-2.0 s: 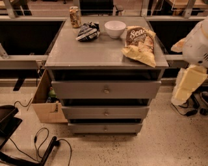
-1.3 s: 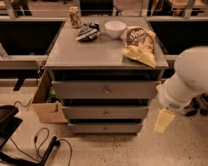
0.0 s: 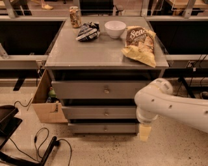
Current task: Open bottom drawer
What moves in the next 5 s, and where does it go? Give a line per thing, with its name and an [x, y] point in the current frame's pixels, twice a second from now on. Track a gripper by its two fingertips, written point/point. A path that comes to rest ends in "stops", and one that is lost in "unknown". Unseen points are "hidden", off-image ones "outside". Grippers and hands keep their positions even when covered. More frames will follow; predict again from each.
white gripper with yellow fingers: [143, 140]/[143, 105] [138, 143]/[137, 111] [136, 143]/[135, 114] [135, 145]/[134, 117] [132, 147]/[131, 122] [129, 148]/[129, 124] [126, 145]/[126, 123] [124, 144]/[125, 123] [123, 140]/[124, 123] [123, 134]/[123, 124] [123, 128]/[123, 125]

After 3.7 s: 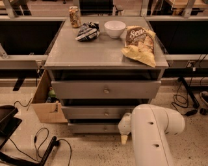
gray drawer with round knob: [105, 127] [105, 127] [105, 127] [105, 127] [105, 127] [105, 128] [105, 128] [105, 129] [105, 130] stops
white gripper with yellow fingers: [124, 144]/[124, 123] [123, 138]/[124, 124] [123, 132]/[123, 125] [123, 128]/[123, 125] [123, 128]/[123, 126] [123, 129]/[123, 126] [124, 129]/[124, 127] [124, 131]/[124, 128] [124, 132]/[124, 130] [124, 134]/[124, 131] [125, 135]/[125, 133]

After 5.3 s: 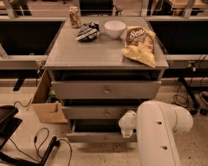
gray drawer with round knob: [105, 132] [105, 133] [105, 133] [105, 133] [105, 133] [105, 133] [105, 133] [105, 133] [105, 136] [106, 138] [106, 140]
white gripper with yellow fingers: [125, 137]/[125, 134] [126, 138]/[126, 136] [126, 139]/[126, 136] [127, 141]/[126, 135] [127, 146]/[126, 132] [127, 150]/[126, 129] [127, 149]/[126, 129] [125, 149]/[125, 134] [125, 150]/[124, 141] [126, 152]/[125, 148] [128, 158]/[127, 152]

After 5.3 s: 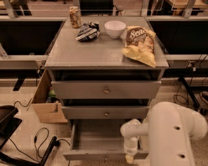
white gripper with yellow fingers: [129, 162]/[129, 155] [136, 165]/[135, 165] [132, 165]/[132, 165] [127, 165]/[127, 156] [127, 165]/[127, 148] [128, 165]/[128, 144] [128, 165]/[129, 142] [126, 165]/[127, 150] [126, 165]/[126, 154] [125, 165]/[126, 155] [125, 164]/[126, 156]

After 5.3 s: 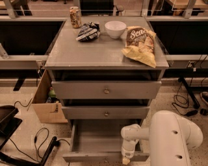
white gripper with yellow fingers: [125, 163]/[126, 156] [125, 163]/[126, 155] [124, 162]/[125, 155] [124, 162]/[125, 155] [124, 162]/[125, 155] [124, 162]/[125, 154] [124, 161]/[125, 154] [124, 162]/[125, 153] [124, 164]/[125, 149] [124, 165]/[126, 146] [125, 165]/[127, 145]

